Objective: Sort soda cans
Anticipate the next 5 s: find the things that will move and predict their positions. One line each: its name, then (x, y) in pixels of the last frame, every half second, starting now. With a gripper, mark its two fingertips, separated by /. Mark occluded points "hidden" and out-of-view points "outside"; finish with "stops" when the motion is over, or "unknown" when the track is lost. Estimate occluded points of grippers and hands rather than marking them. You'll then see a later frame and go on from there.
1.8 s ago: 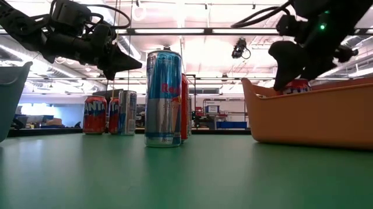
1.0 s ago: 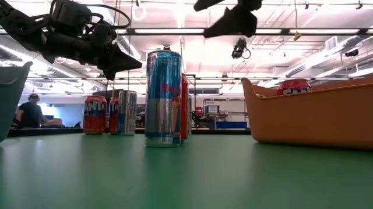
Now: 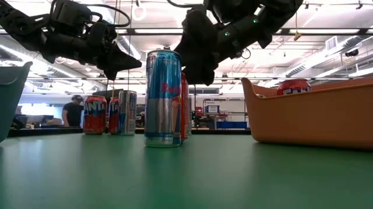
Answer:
red Fanta can: (172, 108) (173, 108) (174, 108) (174, 108) (174, 108) (174, 107) (195, 71) (228, 41) (262, 56) (268, 87) (271, 103)
robot's right gripper: (161, 74)/(169, 87) (163, 79)/(172, 90) (161, 74)/(169, 84) (170, 70)/(175, 81) (162, 87)/(170, 96) (162, 89)/(168, 96) (174, 47)/(181, 56) (217, 8)/(222, 24) (247, 36)/(255, 48) (250, 80)/(261, 87) (246, 81)/(256, 89)

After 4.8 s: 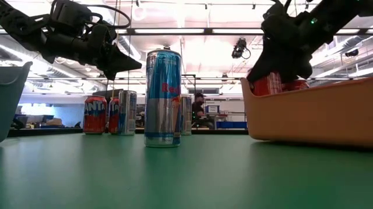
orange plastic bin: (316, 112) (316, 113) (315, 113) (315, 113) (315, 113) (315, 113) (312, 112) (305, 108) (284, 105) (260, 102) (237, 99)
red Fanta can: (293, 109) (292, 109) (291, 110) (291, 110) (291, 110) (291, 110) (285, 110) (269, 111) hidden hidden hidden
red Fanta can: (270, 103) (273, 105) (276, 106) (276, 106) (276, 106) (276, 106) (270, 107) (255, 107) (238, 108) (221, 109) (203, 110)
robot's right gripper: (249, 84)/(260, 91) (245, 80)/(256, 89) (241, 49)/(247, 62) (307, 41)/(306, 42) outside outside outside outside outside (321, 82)/(321, 82) (285, 76)/(285, 76)

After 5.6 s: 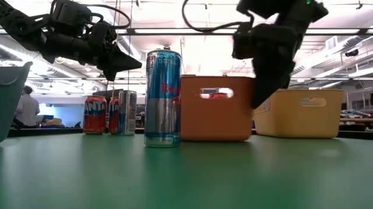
robot's left gripper: (141, 64)/(141, 64) (143, 57)/(143, 57) (115, 46)/(115, 46) (95, 62)/(95, 62) (88, 78)/(91, 80) (94, 86)/(100, 88) (93, 96)/(100, 97) (94, 101)/(101, 102) (94, 101)/(100, 102) (91, 103)/(97, 103) (92, 100)/(99, 100)
robot's right gripper: (252, 108)/(252, 108) (248, 85)/(248, 85) (247, 76)/(247, 76) (246, 76)/(246, 76) (250, 73)/(250, 73) (250, 73)/(250, 73) (251, 73)/(251, 73) stops

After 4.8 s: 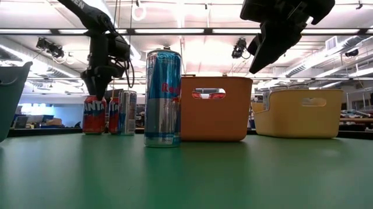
red Fanta can: (94, 115) (94, 115) (94, 115) (94, 105) (116, 70) (151, 57) (181, 81) (183, 102) (183, 107) (188, 111) (190, 113)
robot's left gripper: (94, 100)/(99, 100) (90, 99)/(96, 100) (92, 105)/(98, 105) (92, 93)/(96, 94) (102, 54)/(108, 52) (148, 46)/(152, 37) (178, 76)/(178, 72) (185, 92)/(181, 92) (184, 97)/(180, 98) (187, 96)/(181, 98) (187, 75)/(184, 76)
robot's right gripper: (253, 72)/(253, 72) (255, 71)/(255, 71) (256, 71)/(256, 71) (258, 72)/(258, 72) (260, 73)/(260, 74) (266, 75)/(266, 75) (267, 65)/(267, 65) stops

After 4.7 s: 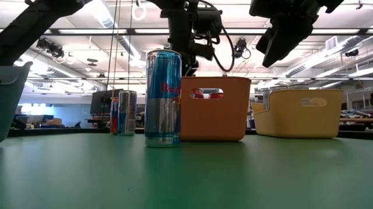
red Fanta can: (120, 116) (120, 116) (120, 116) (120, 116) (120, 116) (120, 116) (120, 116) (121, 116) (124, 115) (128, 110) (132, 103)
robot's left gripper: (187, 94)/(181, 96) (181, 66)/(179, 65) (152, 45)/(152, 45) (120, 70)/(120, 70) (113, 69)/(113, 69) (110, 74)/(112, 72) (116, 93)/(124, 90) (117, 100)/(126, 99) (122, 103)/(129, 103) (123, 100)/(128, 100) (130, 86)/(135, 86)
robot's right gripper: (267, 65)/(267, 65) (267, 66)/(267, 66) (256, 57)/(256, 57) (234, 43)/(234, 44) (211, 31)/(211, 31) (211, 35)/(211, 35) (214, 45)/(214, 46) stops

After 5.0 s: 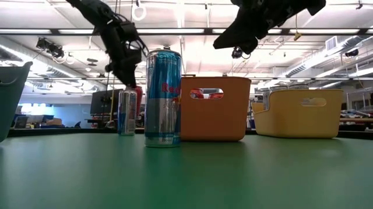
red Fanta can: (132, 103) (143, 116) (149, 124) stops
robot's left gripper: (130, 86)/(135, 86) (146, 63)/(147, 62) (143, 74)/(143, 74) (135, 74)/(135, 74) (130, 78)/(131, 77) (128, 90)/(131, 89) (127, 96)/(129, 96) (126, 96)/(128, 97) (129, 91)/(131, 91) (128, 88)/(132, 88) (127, 94)/(130, 93)
robot's right gripper: (215, 46)/(214, 47) (216, 36)/(216, 37) (215, 33)/(215, 34) (215, 35)/(215, 37) (215, 34)/(214, 37) (215, 35)/(215, 38) (217, 40)/(217, 43) (218, 43)/(218, 45) (218, 42)/(218, 45) (220, 39)/(218, 43) (219, 35)/(217, 42)

